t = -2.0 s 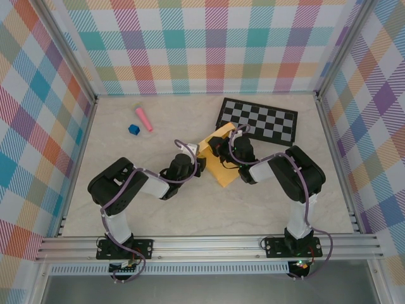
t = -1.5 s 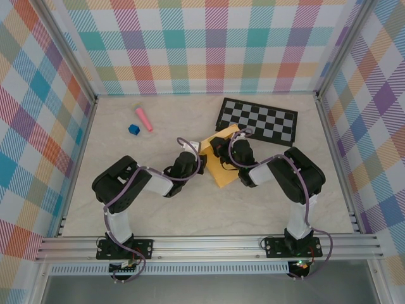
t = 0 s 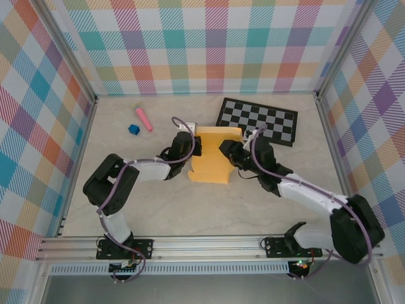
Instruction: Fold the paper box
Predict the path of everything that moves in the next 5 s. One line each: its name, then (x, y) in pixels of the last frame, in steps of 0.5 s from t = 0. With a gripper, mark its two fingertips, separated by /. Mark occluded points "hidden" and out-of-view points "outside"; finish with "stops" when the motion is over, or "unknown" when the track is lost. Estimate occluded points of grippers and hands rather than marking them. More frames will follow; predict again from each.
yellow paper box: (214, 154) (205, 156) (205, 173) (208, 171) (212, 172) stops
robot's left gripper: (196, 137)/(197, 137) (188, 137)/(189, 138) (189, 153)/(190, 153) (193, 152)/(194, 152) (200, 152)/(201, 152) (201, 151)/(202, 152) (197, 155)/(201, 158) (192, 153)/(197, 155) (193, 155)/(198, 157) (200, 152)/(201, 152) (199, 152)/(200, 153)
robot's right gripper: (219, 145)/(222, 149) (248, 136)/(254, 139) (238, 143)/(245, 143) (218, 141)/(230, 140) (208, 151)/(218, 148) (206, 151)/(215, 149) stops

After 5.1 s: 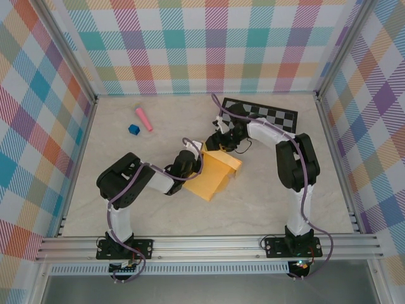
yellow paper box: (212, 171) (211, 169) (212, 167) (211, 165) (207, 161) (204, 160) (204, 159) (203, 159) (202, 158) stops
robot's left gripper: (198, 152)/(200, 153) (200, 150)/(201, 150) (198, 149)/(199, 149) (194, 148)/(195, 148) (188, 148)/(189, 148) (185, 147)/(185, 147) stops
robot's right gripper: (206, 151)/(214, 151) (206, 150)/(214, 150) (206, 147)/(214, 148) (213, 143)/(222, 144) (239, 146)/(251, 144) (236, 147)/(246, 140) (231, 156)/(235, 144) (225, 153)/(227, 143) (221, 156)/(223, 147) (216, 148)/(221, 140) (213, 143)/(219, 139)

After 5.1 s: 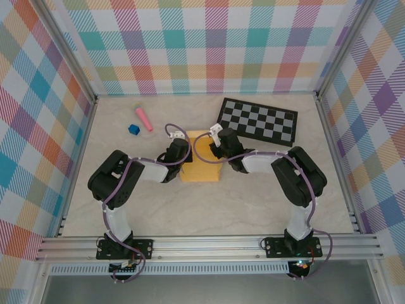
yellow paper box: (201, 156) (209, 156) (208, 167) (207, 178) (204, 179) (202, 177) (199, 175) (196, 172) (199, 173) (210, 173) (212, 171)
robot's left gripper: (185, 147)/(185, 147) (187, 151)/(190, 151) (183, 144)/(197, 144) (165, 141)/(182, 137) (173, 156)/(189, 152) (172, 153)/(189, 149) (169, 151)/(187, 148) (165, 151)/(184, 147) (164, 147)/(183, 144) (145, 148)/(164, 140) (139, 154)/(158, 146)
robot's right gripper: (213, 143)/(219, 139) (218, 136)/(219, 136) (225, 136)/(225, 135) (199, 158)/(200, 156) (190, 161)/(191, 159) (190, 157)/(192, 154) (189, 156)/(191, 152) (190, 151)/(192, 149) (194, 148)/(195, 146) (198, 158)/(199, 155) (200, 169)/(199, 165)

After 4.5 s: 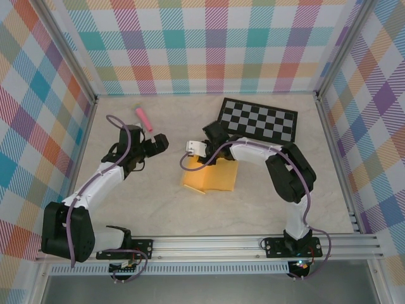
robot's left gripper: (144, 148)/(163, 140) (138, 154)/(158, 146) (137, 156)/(156, 146) (137, 159)/(156, 150) (137, 160)/(156, 150) (137, 160)/(156, 150) (137, 161)/(156, 151) (138, 161)/(156, 151) (142, 153)/(161, 144) (142, 156)/(161, 148) (139, 157)/(159, 149)
robot's right gripper: (198, 158)/(199, 155) (200, 169)/(199, 165) (197, 170)/(195, 164) (197, 175)/(194, 168) (196, 172)/(193, 166) (193, 171)/(192, 169) (191, 170)/(189, 165) (193, 168)/(189, 161) (208, 115)/(219, 103) (218, 146)/(231, 139) (217, 158)/(222, 155)

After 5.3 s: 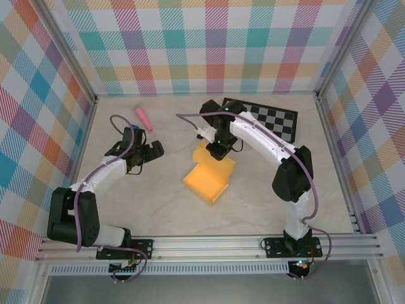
robot's left gripper: (138, 158)/(158, 150) (140, 162)/(159, 153) (143, 163)/(161, 153) (154, 162)/(170, 154) (166, 159)/(177, 143) (175, 165)/(184, 147) (180, 163)/(187, 148) (187, 165)/(193, 150) (185, 168)/(194, 157) (179, 177)/(188, 168) (177, 175)/(187, 168)
robot's right gripper: (218, 157)/(219, 156) (210, 155)/(210, 152) (204, 147)/(203, 137) (243, 127)/(253, 127) (232, 135)/(239, 150) (220, 140)/(225, 155) (216, 143)/(223, 158) (212, 148)/(219, 160) (215, 153)/(222, 164) (218, 160)/(225, 168) (226, 156)/(237, 162)

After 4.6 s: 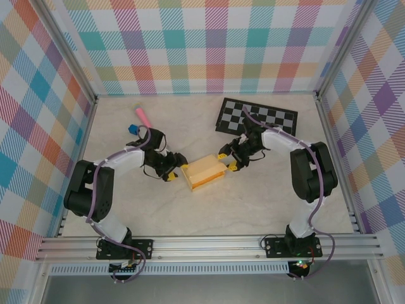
robot's left gripper: (178, 176)/(187, 167) (177, 175)/(188, 169) (173, 182)/(185, 177) (171, 180)/(184, 176) (167, 168)/(185, 165) (171, 159)/(189, 159) (176, 164)/(193, 163) (179, 166)/(194, 166) (172, 175)/(189, 175) (170, 180)/(187, 181) (170, 179)/(188, 181)
robot's right gripper: (218, 159)/(225, 168) (228, 155)/(240, 160) (221, 168)/(234, 167) (216, 160)/(228, 157) (216, 166)/(227, 163) (217, 194)/(215, 179) (213, 186)/(207, 173) (209, 172)/(215, 151) (217, 163)/(226, 148) (213, 161)/(224, 153) (211, 151)/(216, 147)

